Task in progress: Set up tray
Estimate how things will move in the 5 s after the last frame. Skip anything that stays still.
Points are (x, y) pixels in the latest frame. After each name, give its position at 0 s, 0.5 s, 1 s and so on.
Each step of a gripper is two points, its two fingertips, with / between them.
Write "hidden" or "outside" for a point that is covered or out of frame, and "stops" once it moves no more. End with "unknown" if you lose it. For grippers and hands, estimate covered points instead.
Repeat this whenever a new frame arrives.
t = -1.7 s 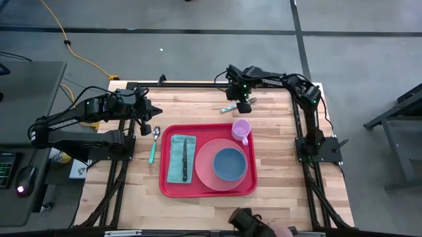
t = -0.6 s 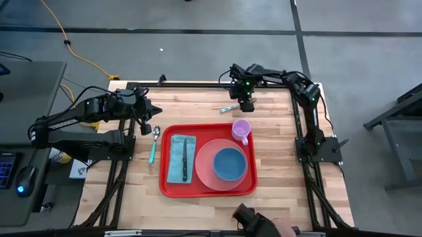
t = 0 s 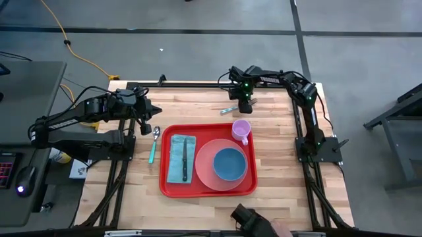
fork with teal handle: (239, 106) (239, 106) (238, 105) (237, 105) (236, 105) (227, 103) (213, 110) (203, 127) (195, 143) (191, 147) (195, 127)
robot's left gripper: (161, 108)/(161, 111) (161, 108)/(161, 111) (161, 108)/(161, 111) (161, 108)/(161, 111) (161, 109)/(161, 111) (161, 109)/(161, 111) (161, 109)/(162, 111) (162, 110)/(162, 112) (162, 111)/(162, 113) (163, 113)/(163, 115) (173, 115)/(173, 117)
robot's right gripper: (240, 112)/(239, 106) (239, 111)/(239, 108) (239, 109)/(239, 109) (239, 108)/(239, 108) (237, 105)/(237, 105) (231, 108)/(231, 108) (217, 109)/(217, 109) (199, 119)/(199, 119) (195, 142)/(195, 142) (195, 148)/(195, 148) (193, 129)/(193, 129)

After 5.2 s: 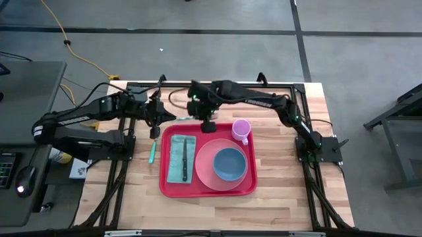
fork with teal handle: (197, 117) (201, 118) (204, 121) (204, 121) (204, 121) (204, 122) (203, 124) (202, 119) (188, 105) (171, 107) (170, 125)
robot's left gripper: (176, 117)/(176, 119) (182, 114)/(182, 117) (184, 119)/(182, 132) (188, 122)/(186, 135) (189, 122)/(189, 131) (189, 123)/(189, 126) (189, 123)/(189, 126) (189, 124)/(189, 126) (176, 105)/(178, 107) (160, 114)/(162, 115) (163, 140)/(165, 141)
robot's right gripper: (196, 120)/(196, 120) (203, 119)/(203, 119) (205, 122)/(205, 122) (205, 122)/(205, 122) (204, 123)/(204, 123) (204, 123)/(204, 123) (204, 122)/(204, 122) (206, 106)/(206, 103) (239, 68)/(243, 61) (257, 61)/(262, 55) (263, 52)/(268, 47)

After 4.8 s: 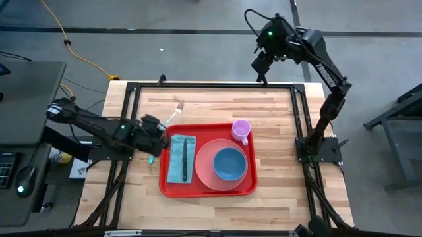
fork with teal handle: (169, 119) (170, 134) (171, 149) (173, 158) (179, 162) (182, 164) stops
black-handled knife: (185, 160) (185, 160) (185, 160) (186, 163) (188, 166) stops
robot's left gripper: (162, 128)/(164, 129) (165, 152)/(167, 154) (164, 156)/(166, 157) (166, 165)/(168, 166) (173, 173)/(174, 174) (171, 174)/(177, 179) (168, 152)/(173, 157) (145, 137)/(149, 139) (147, 135)/(152, 138) (147, 135)/(157, 140) (150, 141)/(159, 145)

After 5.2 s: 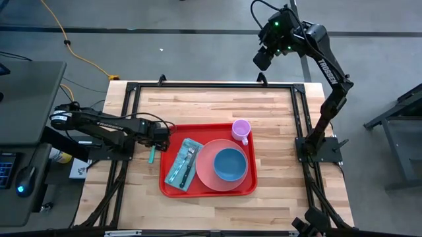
spoon with teal handle: (154, 145) (154, 145) (153, 144) (152, 144) (160, 140) (169, 151) (173, 158) (176, 161) stops
robot's left gripper: (150, 142)/(159, 146) (152, 143)/(159, 146) (154, 144)/(157, 145) (152, 141)/(153, 141) (161, 137)/(162, 138) (170, 150)/(171, 151) (174, 158)/(175, 159) (178, 160)/(179, 160) (182, 162)/(183, 163) (183, 162)/(184, 163) (179, 158)/(180, 159)

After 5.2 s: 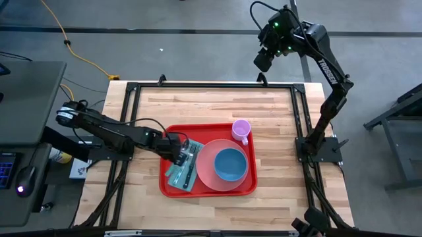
fork with teal handle: (184, 165) (184, 165) (184, 165) (184, 165) (184, 164) (181, 160) (178, 157) stops
teal cloth napkin: (186, 165) (186, 165) (186, 165) (186, 165) (186, 164) (184, 160) (180, 156) stops
black-handled knife: (191, 167) (191, 167) (191, 167) (191, 167) (191, 165) (189, 161) (185, 157) stops
robot's left gripper: (179, 157)/(179, 158) (182, 158)/(183, 158) (183, 160)/(183, 160) (182, 162)/(183, 162) (182, 159)/(183, 160) (178, 157)/(179, 157) (174, 152)/(176, 152) (176, 151)/(182, 154) (177, 146)/(182, 148) (180, 137)/(180, 138) (181, 131)/(181, 132)
robot's right gripper: (258, 54)/(262, 48) (258, 54)/(262, 48) (258, 54)/(263, 48) (259, 54)/(263, 48) (259, 54)/(263, 48) (259, 54)/(263, 48) (259, 55)/(263, 49) (259, 55)/(263, 48) (259, 55)/(263, 49) (258, 56)/(262, 49) (243, 83)/(245, 79)

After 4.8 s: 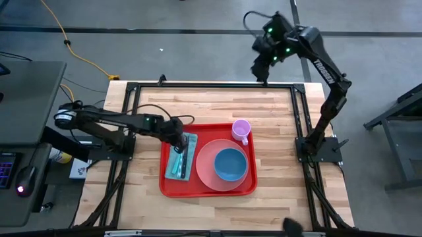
robot's left gripper: (180, 138)/(181, 139) (165, 118)/(165, 118) (159, 114)/(159, 115) (155, 113)/(155, 114) (153, 114)/(153, 115) (154, 116)/(154, 117) stops
robot's right gripper: (250, 69)/(253, 63) (231, 91)/(231, 90) (208, 115)/(208, 115) (196, 130)/(196, 130) (193, 140)/(193, 140) (185, 140)/(185, 140) (188, 138)/(188, 138) stops

